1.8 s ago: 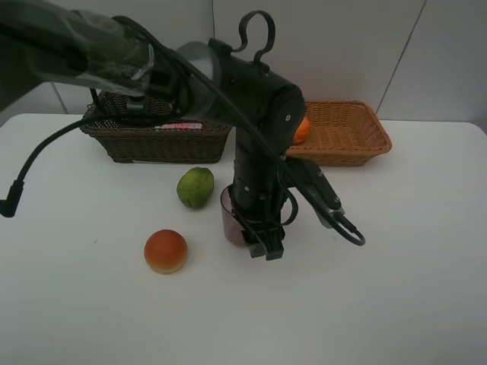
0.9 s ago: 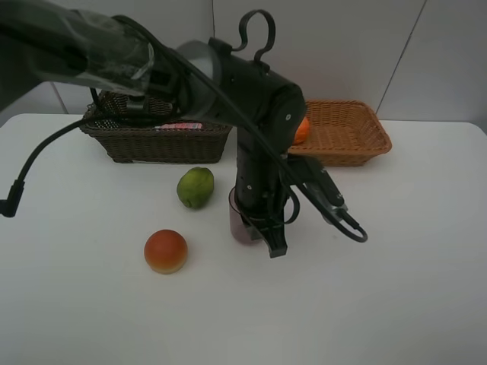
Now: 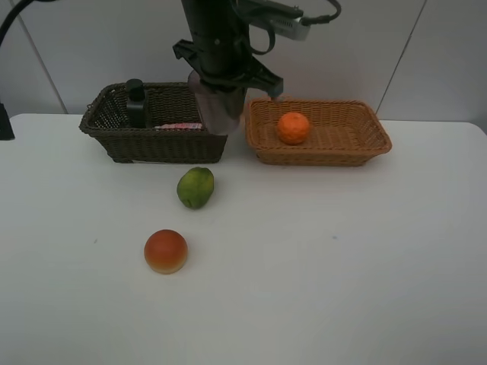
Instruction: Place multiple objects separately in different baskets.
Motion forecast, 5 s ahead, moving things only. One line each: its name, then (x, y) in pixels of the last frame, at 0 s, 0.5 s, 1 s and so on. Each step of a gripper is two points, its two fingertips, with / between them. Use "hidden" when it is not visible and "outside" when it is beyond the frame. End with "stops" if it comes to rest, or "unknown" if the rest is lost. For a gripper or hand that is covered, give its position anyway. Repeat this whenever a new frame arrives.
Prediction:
translucent purple cup: (217, 103) (183, 68) (195, 84) (206, 103) (206, 114) stops
black robot gripper: (234, 118)/(224, 107) (202, 80)/(194, 74) (212, 96)/(202, 89) (222, 113)/(212, 106) (225, 123)/(205, 114) (233, 114)/(196, 100) (237, 118)/(193, 105) (226, 156)/(177, 148) (214, 176)/(165, 172) (215, 185)/(167, 178) (217, 197)/(174, 188)

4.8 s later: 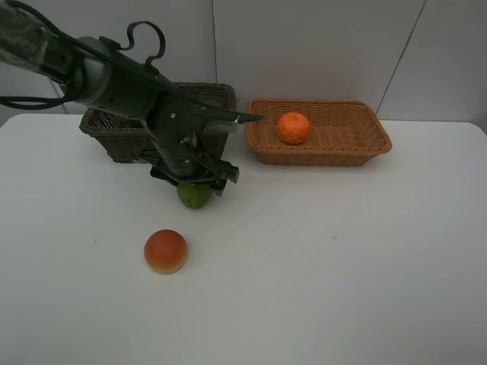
green fruit: (196, 188) (196, 188) (194, 188) (207, 160) (273, 114) (315, 96) (321, 107) (320, 124) (321, 128) stops
black robot gripper: (219, 195)/(172, 186) (213, 198)/(177, 191) (212, 198)/(176, 190) (226, 169)/(189, 162) (291, 121)/(258, 116) (327, 105)/(303, 96) (331, 117)/(309, 104) (330, 131)/(316, 113) (329, 131)/(322, 107) (283, 152)/(275, 126) (210, 192)/(200, 165)

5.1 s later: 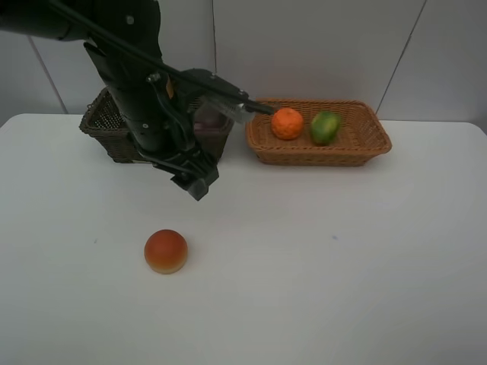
round brown bun: (166, 252) (166, 252) (166, 252) (165, 252) (167, 253) (168, 254) (168, 254) (197, 189) (268, 118) (304, 109) (304, 122)
black robot gripper: (199, 198)/(188, 171) (169, 251)/(159, 224) (167, 264)/(159, 233) (167, 275)/(158, 240) (169, 274)/(159, 242) (170, 271)/(161, 243) (170, 271)/(161, 243) (203, 204)/(189, 178) (276, 129)/(258, 109) (315, 118)/(295, 102) (319, 131)/(296, 113)

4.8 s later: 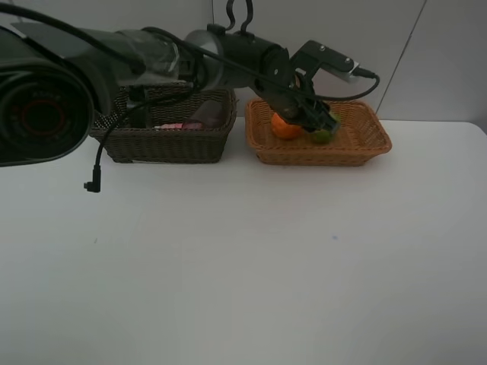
round brown bun: (305, 120) (302, 126) (298, 134) (296, 137) stops
black robot gripper: (319, 129)/(298, 112) (319, 136)/(294, 116) (321, 132)/(294, 113) (280, 118)/(246, 102) (208, 101)/(165, 90) (137, 84)/(84, 78) outside outside outside outside outside

